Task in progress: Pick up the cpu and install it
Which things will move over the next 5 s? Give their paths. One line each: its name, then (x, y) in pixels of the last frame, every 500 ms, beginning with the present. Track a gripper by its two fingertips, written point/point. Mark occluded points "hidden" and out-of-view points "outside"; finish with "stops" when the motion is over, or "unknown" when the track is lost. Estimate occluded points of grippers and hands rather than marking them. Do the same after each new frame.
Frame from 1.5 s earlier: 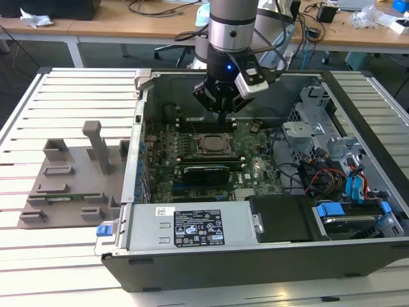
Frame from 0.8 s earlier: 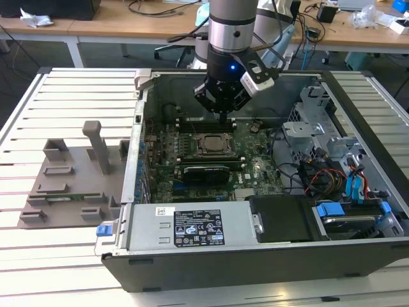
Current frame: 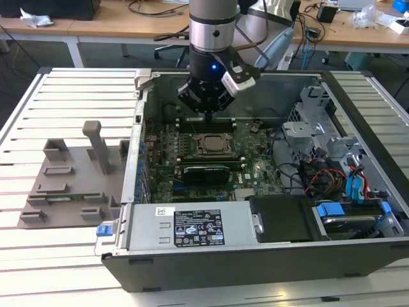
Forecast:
metal CPU socket lever: (194, 127) (194, 127) (194, 127) (194, 127) (194, 127) (194, 127) (194, 127) (195, 126) (196, 126) (201, 126) (210, 128)
gripper: (209, 125)/(209, 125) (199, 125)/(198, 125) (190, 124)/(190, 124) (184, 122)/(184, 122) (183, 118)/(183, 118) (184, 117)/(184, 117) (186, 118)/(186, 118) (189, 118)/(189, 118) (192, 118)/(192, 118) (195, 118)/(195, 118) (199, 118)/(199, 118)

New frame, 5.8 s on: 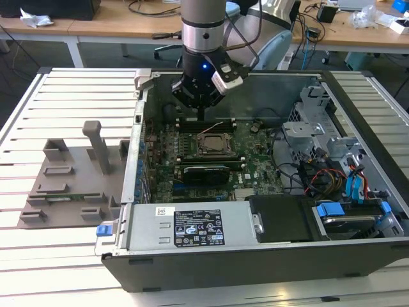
gripper: (200, 120)/(200, 120) (200, 119)/(200, 119) (201, 123)/(201, 123) (201, 124)/(201, 124) (201, 125)/(201, 125) (201, 128)/(200, 128) (200, 131)/(200, 131) (202, 132)/(202, 132) (204, 132)/(203, 132) (208, 132)/(208, 132) (213, 133)/(212, 133)

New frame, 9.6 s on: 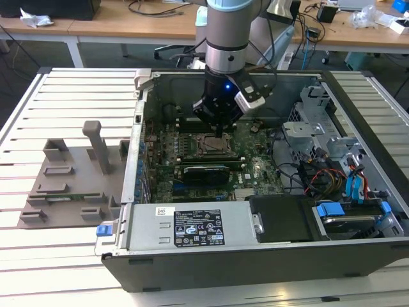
gripper: (218, 136)/(218, 136) (218, 134)/(218, 134) (218, 132)/(218, 132) (219, 130)/(219, 130) (219, 129)/(219, 129) (219, 125)/(219, 125) (220, 121)/(220, 121) (220, 121)/(220, 121) (220, 121)/(220, 121) (220, 122)/(220, 122) (221, 125)/(220, 125)

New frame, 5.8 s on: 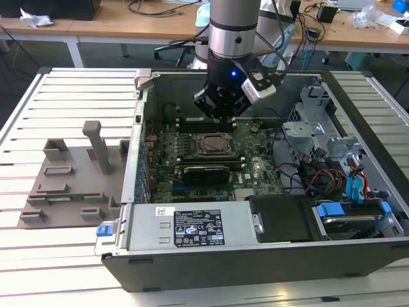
gripper: (221, 131)/(221, 131) (221, 131)/(221, 131) (221, 129)/(221, 129) (221, 130)/(221, 130) (221, 135)/(221, 135) (221, 141)/(221, 141) (219, 147)/(218, 147) (213, 151)/(213, 151) (209, 156)/(209, 156) (203, 157)/(202, 157) (199, 158)/(198, 158)

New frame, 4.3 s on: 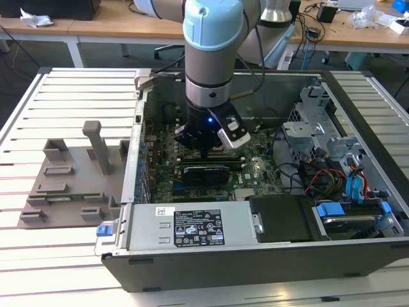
gripper: (204, 157)/(204, 157) (200, 158)/(200, 158) (198, 156)/(198, 156) (197, 156)/(197, 156) (197, 156)/(197, 156) (197, 154)/(197, 154) (199, 152)/(199, 152) (205, 150)/(205, 150) (212, 146)/(211, 146) (216, 143)/(215, 143) (217, 139)/(216, 139)

